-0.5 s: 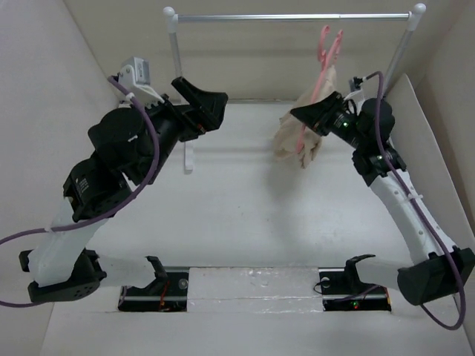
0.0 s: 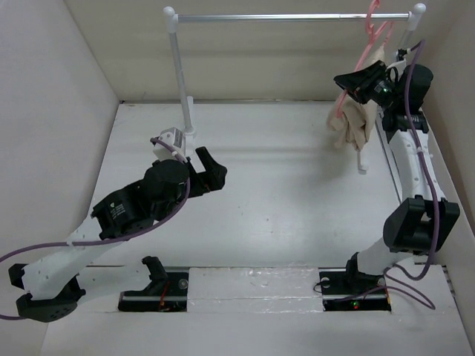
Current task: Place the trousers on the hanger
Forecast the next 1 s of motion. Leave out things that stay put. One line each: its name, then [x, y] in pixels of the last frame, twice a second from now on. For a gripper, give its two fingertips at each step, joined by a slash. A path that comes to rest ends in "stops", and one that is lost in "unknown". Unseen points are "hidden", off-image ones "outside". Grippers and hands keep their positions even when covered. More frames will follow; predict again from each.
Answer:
pink plastic hanger: [363, 59] [364, 61] [365, 69]
beige trousers: [356, 107] [347, 104] [346, 105]
robot's left gripper: [195, 174]/[226, 168] [192, 180]/[221, 172] [190, 183]/[219, 174]
robot's right gripper: [336, 77]/[337, 79] [339, 75]/[340, 78] [354, 74]/[358, 86]

